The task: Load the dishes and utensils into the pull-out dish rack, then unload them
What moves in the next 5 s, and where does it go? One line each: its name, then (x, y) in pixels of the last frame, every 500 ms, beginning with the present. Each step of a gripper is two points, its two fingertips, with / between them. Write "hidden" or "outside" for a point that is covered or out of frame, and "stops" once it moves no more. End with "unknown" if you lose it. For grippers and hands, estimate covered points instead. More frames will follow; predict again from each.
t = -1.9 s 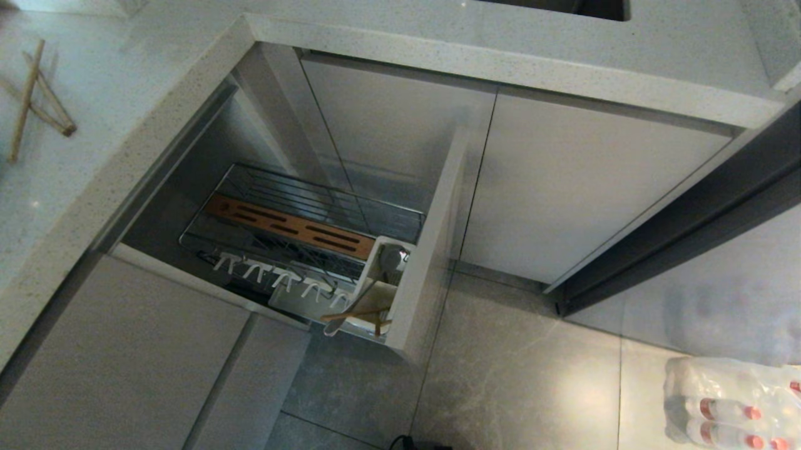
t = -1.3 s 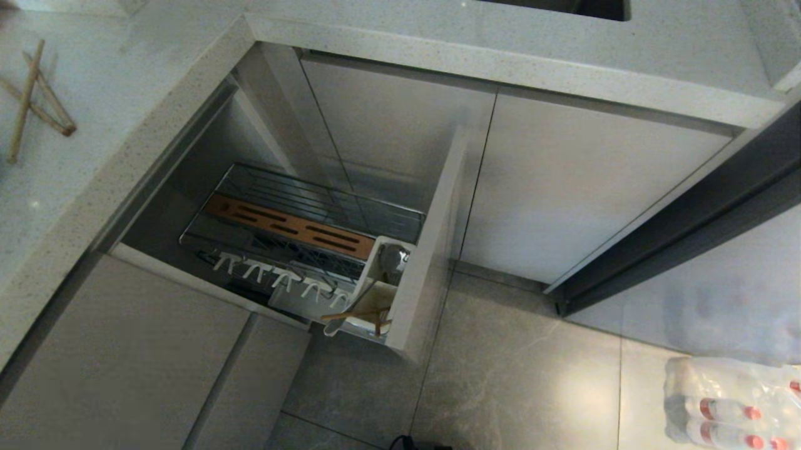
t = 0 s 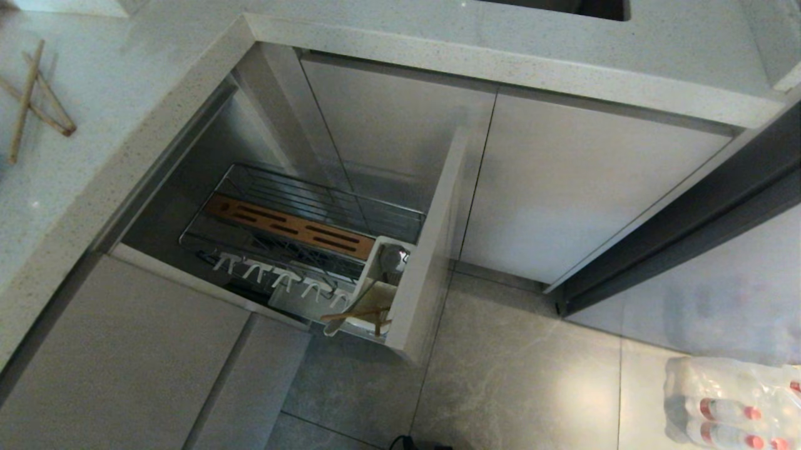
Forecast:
robot's left gripper: outside outside outside outside (114, 3)/outside (315, 119)/(315, 117) (398, 203)/(399, 203) (459, 253)/(460, 253) (463, 276)/(465, 276) (455, 275)/(457, 275) (447, 274)/(448, 274)

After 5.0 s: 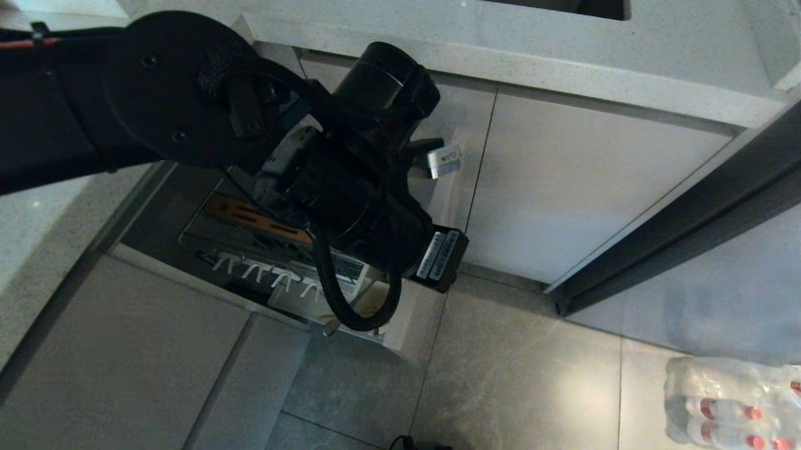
pull-out dish rack drawer: (339, 249) (326, 245) (316, 242) (303, 239) (288, 234) (271, 230) (257, 225) (247, 222) (238, 217) (230, 214) (229, 212)
robot's left gripper: (447, 274)/(448, 274) (433, 267)/(435, 268) (411, 252)/(413, 253) (387, 237)/(389, 238) (356, 224)/(357, 225) (319, 208)/(321, 209) (284, 192)/(285, 193) (252, 174)/(253, 174) (232, 162)/(234, 162) (222, 153)/(224, 153) (252, 153)/(253, 153)

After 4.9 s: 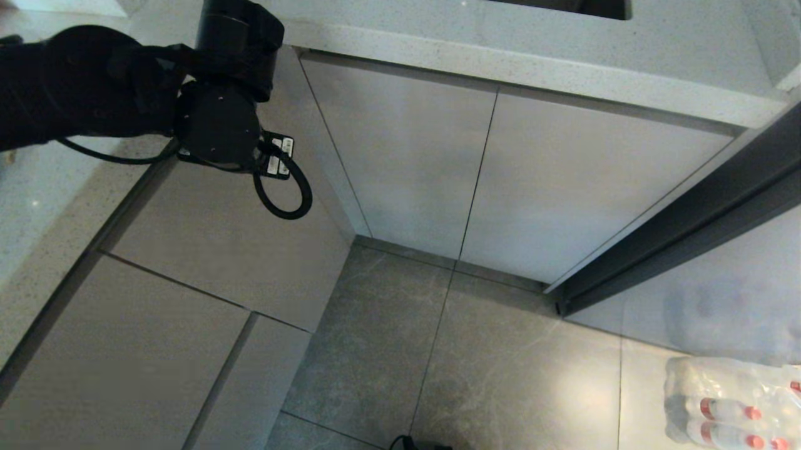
pull-out dish rack drawer: (229, 212) (229, 212) (229, 212) (229, 212) (229, 212) (229, 212) (229, 212) (229, 212) (229, 212) (239, 221) (257, 236)
robot's left gripper: (246, 153)/(248, 153) (283, 138)/(284, 138) (183, 64)/(185, 64) outside outside outside outside outside stops

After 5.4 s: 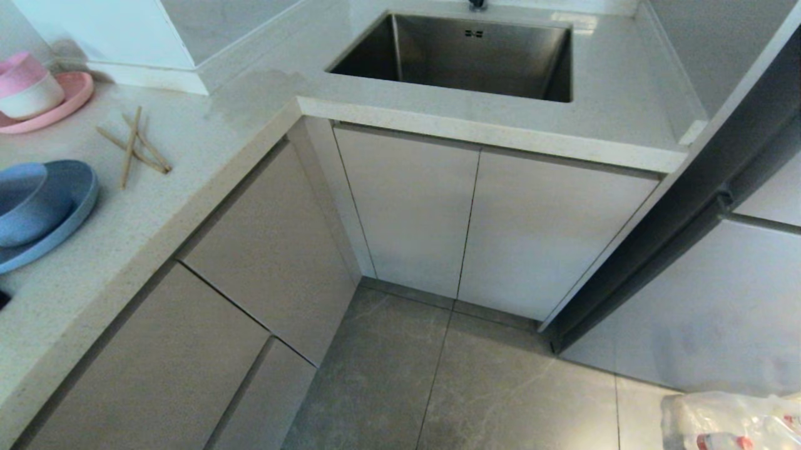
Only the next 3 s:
pull-out dish rack drawer: (275, 251) (291, 270) (303, 290) (312, 307) (317, 320) stops

